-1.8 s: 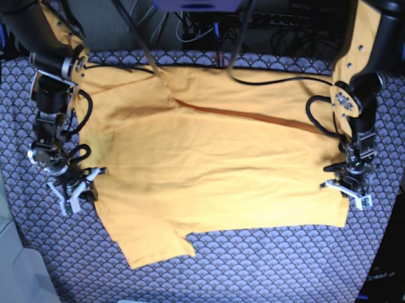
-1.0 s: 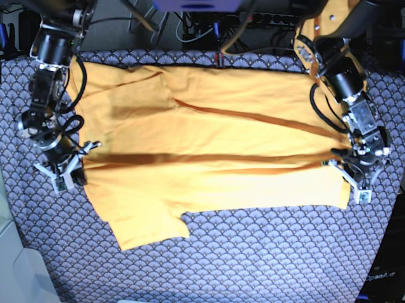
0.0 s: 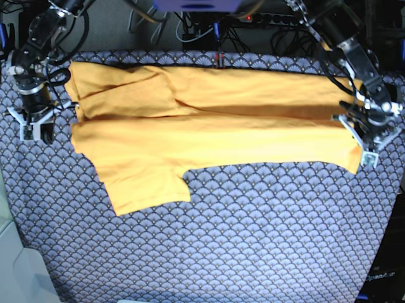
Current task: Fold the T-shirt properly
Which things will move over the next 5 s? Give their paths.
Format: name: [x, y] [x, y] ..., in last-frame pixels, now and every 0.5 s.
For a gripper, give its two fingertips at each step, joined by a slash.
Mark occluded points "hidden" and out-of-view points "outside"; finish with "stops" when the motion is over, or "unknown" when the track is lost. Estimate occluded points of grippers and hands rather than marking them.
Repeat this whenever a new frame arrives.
yellow T-shirt: [205, 126] [204, 125] [204, 125] [204, 125] [204, 125] [204, 125] [202, 124] [203, 120] [203, 116] [203, 113] [203, 110]
robot's left gripper: [358, 138]/[357, 138] [355, 131]/[354, 131] [352, 130]/[352, 130] [353, 134]/[352, 134] [353, 135]/[352, 135] [352, 135]/[351, 134] [352, 134]/[351, 134] [359, 134]/[358, 134] [374, 135]/[373, 135] [372, 128]/[372, 128] [361, 126]/[360, 126]
robot's right gripper: [51, 141]/[50, 141] [55, 137]/[54, 137] [77, 161]/[70, 163] [86, 156]/[72, 159] [95, 142]/[80, 146] [90, 141]/[89, 141] [73, 146]/[72, 146] [81, 122]/[80, 122] [77, 127]/[76, 128] [81, 100]/[80, 101] [85, 91]/[84, 91]

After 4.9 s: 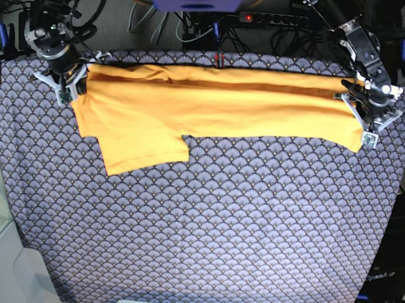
robot's left gripper: [361, 123]/[360, 123] [361, 138]/[360, 138] [356, 122]/[355, 122] [364, 117]/[363, 117] [371, 109]/[370, 109] [363, 100]/[362, 100] [360, 96]/[353, 94] [373, 95]/[353, 91] [391, 100]/[371, 100] [387, 95]/[367, 97] [375, 99]/[356, 101]
robot's right gripper: [85, 91]/[84, 92] [86, 88]/[84, 88] [85, 84]/[84, 85] [88, 82]/[87, 82] [88, 84]/[87, 84] [88, 84]/[87, 84] [88, 83]/[87, 83] [92, 81]/[83, 84] [94, 79]/[85, 82] [95, 78]/[82, 82] [74, 87]/[54, 91]

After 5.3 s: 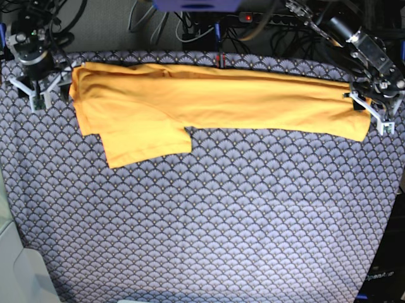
yellow T-shirt: [204, 106] [204, 106] [204, 106] [203, 107] [202, 109] [200, 109] [209, 103] [210, 102] stops
robot's right gripper: [66, 104]/[46, 109] [80, 142]/[61, 149] [119, 155]/[101, 163] [128, 161]/[111, 167] [118, 164]/[116, 165] [102, 161]/[100, 162] [116, 116]/[115, 117] [102, 97]/[100, 98] [97, 93]/[95, 94] [89, 98]/[88, 98] [95, 95]/[87, 99]

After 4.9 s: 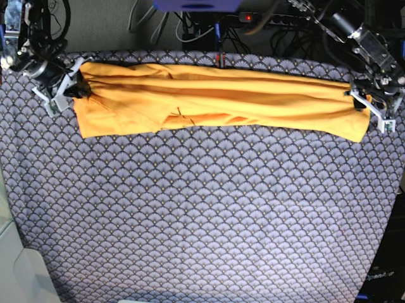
robot's left gripper: [374, 100]/[356, 101] [374, 100]/[356, 101] [374, 100]/[356, 101] [374, 100]/[356, 101] [378, 100]/[356, 101] [371, 102]/[350, 104] [363, 109]/[343, 113] [351, 122]/[346, 123] [350, 121]/[348, 122] [351, 110]/[349, 110] [339, 105]/[337, 104]
robot's right gripper: [92, 93]/[88, 96] [94, 103]/[85, 109] [94, 102]/[80, 112] [100, 91]/[80, 103] [100, 92]/[80, 103] [100, 93]/[80, 103] [100, 92]/[80, 103] [99, 96]/[80, 107] [101, 93]/[81, 103] stops

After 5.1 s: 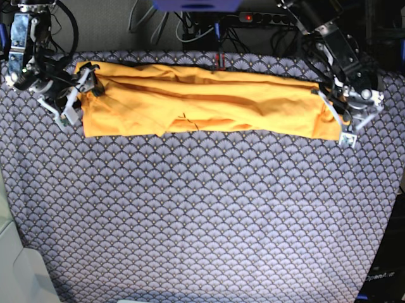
yellow T-shirt: [207, 103] [200, 103] [196, 105] [192, 106] [186, 106] [182, 104] [180, 103] stops
robot's left gripper: [341, 113]/[338, 113] [311, 128]/[309, 127] [270, 134]/[268, 132] [218, 129]/[217, 126] [197, 119]/[196, 116] [186, 113]/[185, 110] [182, 115]/[180, 104] [184, 120]/[180, 100] [170, 112]/[165, 91] [174, 122]/[165, 102] [249, 122]/[238, 104]

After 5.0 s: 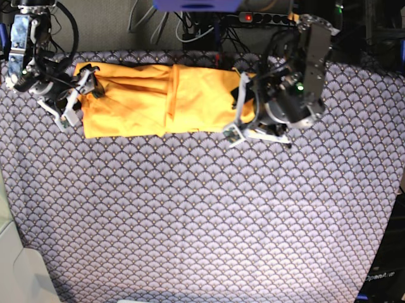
yellow T-shirt: [180, 100] [180, 100] [180, 100] [180, 100] [180, 100] [180, 101] [179, 101] [179, 106] [193, 104] [205, 105] [216, 107]
robot's left gripper: [249, 122]/[238, 104] [279, 113]/[268, 98] [279, 108]/[268, 94] [279, 108]/[268, 94] [279, 107]/[268, 93] [279, 107]/[268, 93] [280, 110]/[269, 96] [318, 137]/[303, 125] [316, 111]/[302, 102] [309, 111]/[295, 100] [307, 111]/[293, 100]
robot's right gripper: [103, 94]/[83, 105] [101, 97]/[81, 108] [88, 105]/[67, 116] [98, 100]/[77, 110] [101, 100]/[81, 107] [110, 102]/[96, 107] [106, 105]/[102, 106] [94, 119]/[89, 122] [131, 118]/[127, 122] [169, 114]/[165, 118] [212, 109]/[209, 113]

